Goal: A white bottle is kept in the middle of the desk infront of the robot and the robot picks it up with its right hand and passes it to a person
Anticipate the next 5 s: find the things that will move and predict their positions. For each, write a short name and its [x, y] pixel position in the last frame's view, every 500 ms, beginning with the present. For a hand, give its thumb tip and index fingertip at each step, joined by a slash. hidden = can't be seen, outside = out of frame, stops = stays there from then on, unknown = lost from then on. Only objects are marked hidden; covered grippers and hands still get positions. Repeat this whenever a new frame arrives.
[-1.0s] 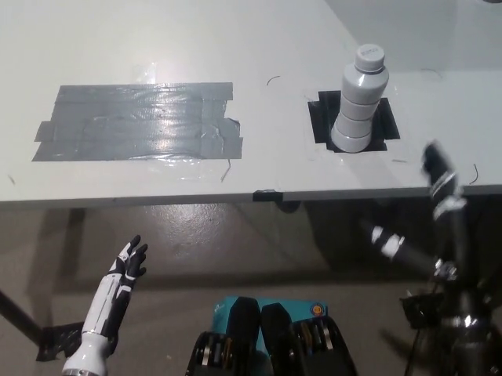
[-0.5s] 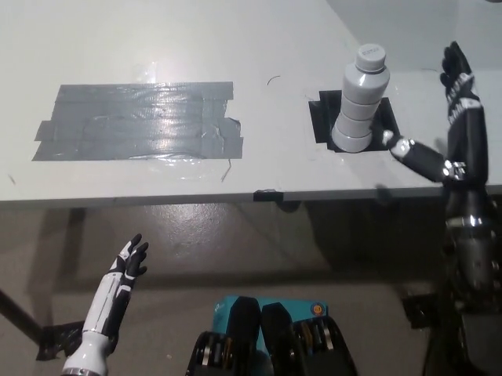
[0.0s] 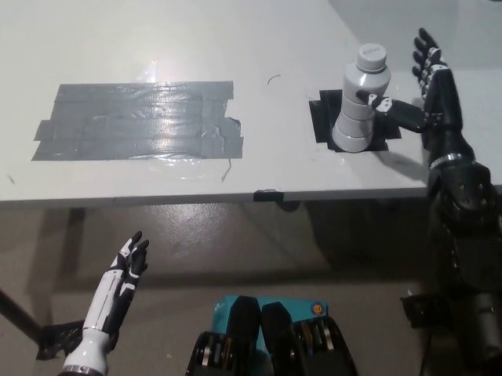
white plastic bottle: [360, 101] [360, 101] [359, 100] [354, 93] [357, 85] [345, 69] [295, 62] [249, 61] [245, 48] [247, 37] [239, 11]
left robot hand: [145, 251]/[140, 232] [146, 246]/[141, 227] [147, 243]/[143, 224] [150, 242]/[146, 223] [152, 238]/[149, 217] [153, 240]/[150, 216] [154, 238]/[151, 212] [158, 233]/[153, 207] [164, 231]/[156, 205] stops
right robot hand: [357, 94]/[421, 29] [340, 110]/[396, 54] [330, 125]/[385, 79] [327, 105]/[375, 66] [332, 79]/[378, 55] [317, 62]/[367, 31] [264, 60]/[313, 19] [220, 65]/[261, 19] [220, 55]/[257, 12] [220, 44]/[261, 3] [229, 57]/[269, 0]
human hand: outside outside outside outside [241, 0]/[226, 16] [244, 1]/[231, 36] [246, 0]/[233, 42] outside [223, 0]/[209, 20] [227, 0]/[211, 11] outside

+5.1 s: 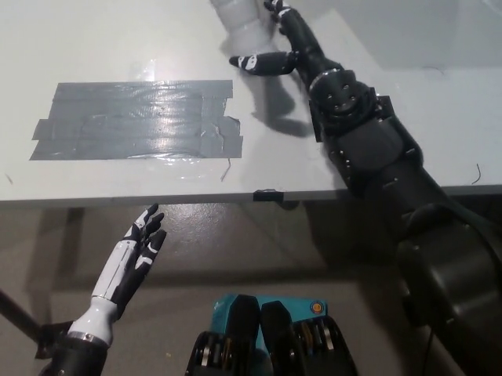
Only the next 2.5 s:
left robot hand: [165, 231]/[157, 204] [161, 232]/[156, 206] [161, 233]/[156, 208] [157, 230]/[155, 210] stops
right robot hand: [231, 60]/[271, 0] [282, 18]/[347, 0] [324, 127]/[367, 39] [348, 224]/[397, 144] [353, 269]/[394, 186] [347, 282]/[381, 203]

